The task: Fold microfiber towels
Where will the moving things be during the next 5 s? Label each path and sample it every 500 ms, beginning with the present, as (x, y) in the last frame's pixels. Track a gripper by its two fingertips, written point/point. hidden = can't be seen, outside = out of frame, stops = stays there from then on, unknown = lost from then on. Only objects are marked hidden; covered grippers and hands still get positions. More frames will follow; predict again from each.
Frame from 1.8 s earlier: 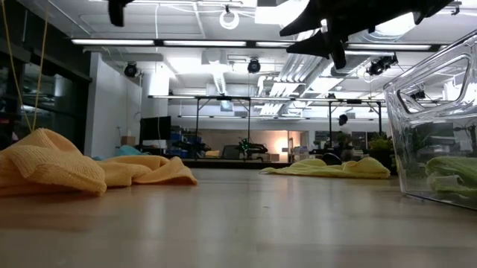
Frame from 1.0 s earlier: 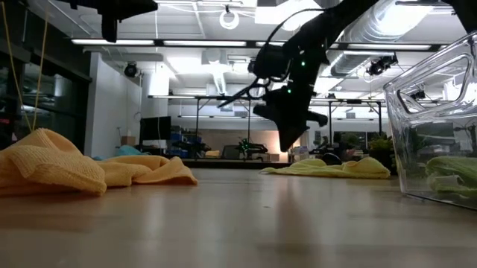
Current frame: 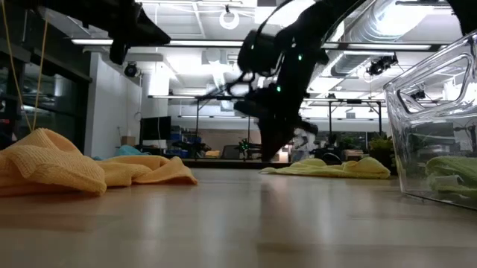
yellow microfiber towel: (332, 169) (332, 169) (310, 170) (305, 170) (303, 170) (303, 170) (303, 170) (303, 170) (293, 170) (288, 169) (288, 169)
robot's left gripper: (171, 42)/(171, 42) (174, 42)/(174, 42) (181, 62)/(181, 62) (189, 125)/(189, 125) (227, 137)/(227, 137) (229, 163)/(239, 159) (223, 170)/(233, 168) (225, 177)/(231, 179) (220, 158)/(220, 158) stops
robot's right gripper: (265, 158)/(265, 158) (284, 173)/(284, 173) (254, 173)/(254, 173) (241, 157)/(241, 157) (281, 85)/(281, 85) (300, 59)/(300, 59) (303, 61)/(303, 61) (302, 60)/(302, 60) (331, 99)/(331, 99) (334, 141)/(336, 144) (346, 166)/(339, 166)

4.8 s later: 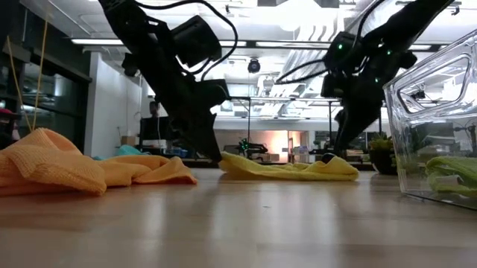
yellow microfiber towel: (288, 169) (288, 169) (288, 169) (288, 169) (288, 169) (288, 169) (279, 146) (269, 117) (259, 89) (259, 106) (235, 122)
robot's left gripper: (219, 161)/(219, 161) (220, 160)/(220, 160) (220, 160)/(220, 160) (220, 160)/(220, 160) (220, 160)/(220, 160) (220, 160)/(220, 160) (221, 157)/(221, 157) (222, 84)/(222, 84) (200, 37)/(200, 37) (205, 51)/(205, 51) (209, 62)/(209, 62)
robot's right gripper: (340, 148)/(336, 151) (341, 171)/(335, 171) (340, 170)/(335, 168) (338, 161)/(333, 160) (337, 162)/(331, 162) (336, 169)/(330, 168) (338, 163)/(338, 163) (327, 80)/(327, 80) (332, 37)/(332, 37) (331, 50)/(331, 50) (335, 69)/(335, 69)

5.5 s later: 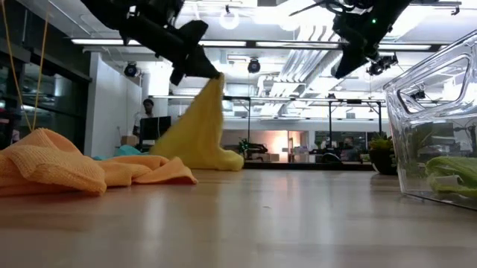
yellow microfiber towel: (198, 136) (227, 137) (230, 143) (231, 137) (221, 151) (218, 158) (219, 159) (219, 158) (223, 153) (241, 130) (249, 120)
robot's left gripper: (220, 77)/(220, 77) (227, 69)/(227, 69) (229, 87)/(229, 87) (231, 61)/(231, 61) (204, 100)/(204, 100) (204, 136)/(204, 136) (210, 132)/(210, 132) (211, 132)/(211, 132) (215, 120)/(216, 120) (218, 66)/(218, 66) (217, 60)/(217, 60)
robot's right gripper: (335, 79)/(335, 79) (324, 74)/(324, 74) (302, 129)/(303, 133) (295, 141)/(301, 151) (283, 140)/(289, 153) (273, 141)/(282, 148) (263, 164)/(273, 172) (251, 169)/(264, 173) (260, 157)/(261, 158) (289, 91)/(289, 91) (296, 75)/(296, 75)

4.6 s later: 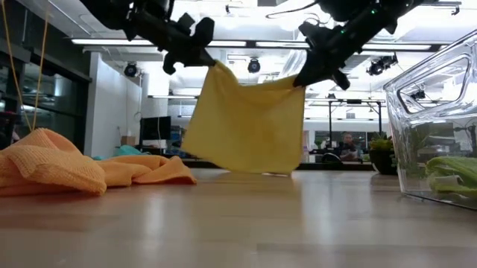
yellow microfiber towel: (246, 124) (250, 118) (254, 113) (258, 109) (261, 113) (267, 136) (268, 148) (265, 154) (265, 154) (266, 155) (268, 160)
robot's left gripper: (214, 64)/(214, 64) (218, 53)/(218, 53) (201, 41)/(201, 41) (218, 58)/(218, 58) (218, 59)/(218, 59) (221, 96)/(221, 96) (201, 119)/(201, 119) (177, 144)/(177, 144) (196, 132)/(196, 132) (195, 130)/(195, 130) (204, 149)/(204, 149)
robot's right gripper: (294, 86)/(294, 87) (292, 60)/(292, 60) (305, 46)/(305, 46) (307, 76)/(307, 76) (312, 80)/(312, 80) (319, 103)/(319, 103) (341, 131)/(341, 131) (355, 137)/(355, 137) (330, 134)/(330, 134) (327, 140)/(327, 140) (327, 157)/(327, 157)

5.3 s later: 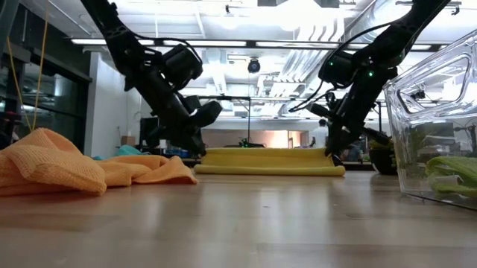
robot's left gripper: (204, 155)/(204, 155) (200, 155)/(203, 154) (204, 122)/(212, 116) (237, 145)/(237, 145) (238, 160)/(238, 160) (235, 168)/(235, 168) (235, 79)/(235, 79) outside outside (214, 9)/(214, 9) (213, 13)/(213, 13)
robot's right gripper: (327, 156)/(327, 156) (326, 155)/(330, 157) (310, 122)/(321, 129) (324, 155)/(325, 156) (315, 165)/(315, 165) (311, 136)/(311, 136) (325, 122)/(330, 125) (329, 165)/(344, 169) (322, 173)/(338, 177) (335, 178)/(340, 178) (376, 150)/(376, 150)

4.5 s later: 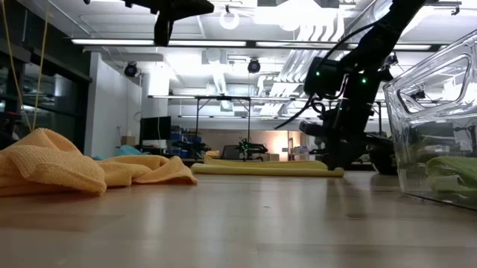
yellow microfiber towel: (267, 167) (274, 165) (281, 163) (289, 161) (337, 163) (357, 160) (357, 160) (348, 162) (338, 165) (337, 168) (340, 170)
robot's left gripper: (214, 9)/(214, 9) (213, 13)/(213, 13) (212, 15)/(212, 15) (212, 17)/(212, 17) (237, 74)/(237, 74) (255, 79)/(255, 79) (255, 80)/(255, 80) (255, 81)/(255, 81) (255, 81)/(255, 81) (254, 83)/(254, 83) (253, 84)/(253, 84)
robot's right gripper: (335, 178)/(340, 178) (376, 150)/(376, 150) (331, 128)/(331, 128) (312, 136)/(312, 136) (388, 122)/(388, 122) (385, 110)/(385, 110) (355, 131)/(355, 131) (335, 134)/(335, 134) (315, 142)/(318, 144) (324, 132)/(343, 141) (360, 167)/(384, 172)

